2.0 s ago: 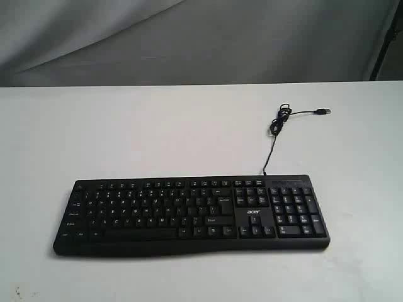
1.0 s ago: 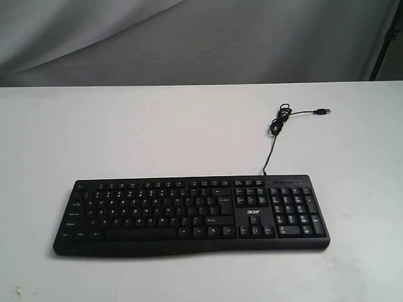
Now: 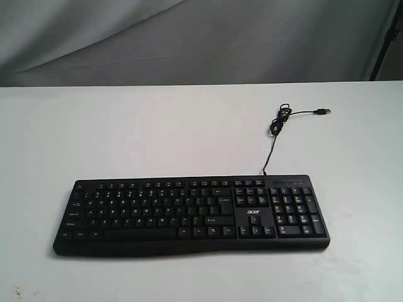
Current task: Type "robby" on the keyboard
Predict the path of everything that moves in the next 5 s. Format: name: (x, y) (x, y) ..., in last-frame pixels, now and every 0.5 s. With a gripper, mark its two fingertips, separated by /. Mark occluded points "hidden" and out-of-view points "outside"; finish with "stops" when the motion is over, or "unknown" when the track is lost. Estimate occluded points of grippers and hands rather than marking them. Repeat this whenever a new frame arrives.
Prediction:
robot's right gripper: outside outside (163, 160)/(163, 160) (110, 188)/(110, 188) (114, 190)/(114, 190) (118, 196)/(118, 196) (113, 201)/(113, 201) (117, 200)/(117, 200) (118, 200)/(118, 200) (118, 201)/(118, 201) (120, 204)/(120, 204)

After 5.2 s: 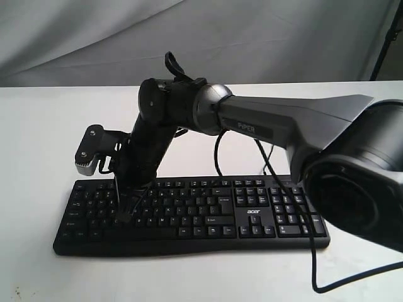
robot's right gripper: (120, 204)/(120, 204) (134, 185)/(134, 185) (168, 185)/(168, 185) (167, 193)/(167, 193) (173, 194)/(173, 194) (173, 195)/(173, 195) (175, 200)/(175, 200) (175, 200)/(175, 200) (172, 193)/(172, 193) (145, 201)/(145, 201) (134, 213)/(134, 213)

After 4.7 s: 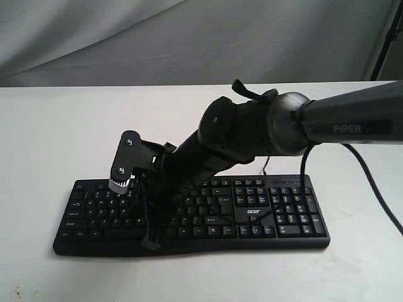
robot's right gripper: (134, 211)/(134, 211) (134, 220)/(134, 220) (133, 217)/(133, 217) (133, 215)/(133, 215) (133, 216)/(133, 216) (133, 221)/(133, 221) (134, 223)/(134, 223) (129, 209)/(129, 209) (132, 217)/(132, 217) stops

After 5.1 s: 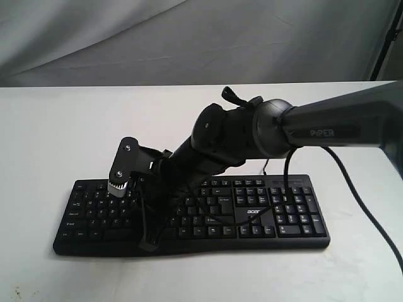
robot's right gripper: (132, 218)/(132, 218) (133, 221)/(133, 221) (134, 195)/(134, 195) (141, 198)/(141, 198) (141, 197)/(141, 197) (140, 199)/(140, 199) (140, 200)/(140, 200) (141, 201)/(141, 201) (137, 189)/(137, 189) (132, 137)/(132, 137) outside

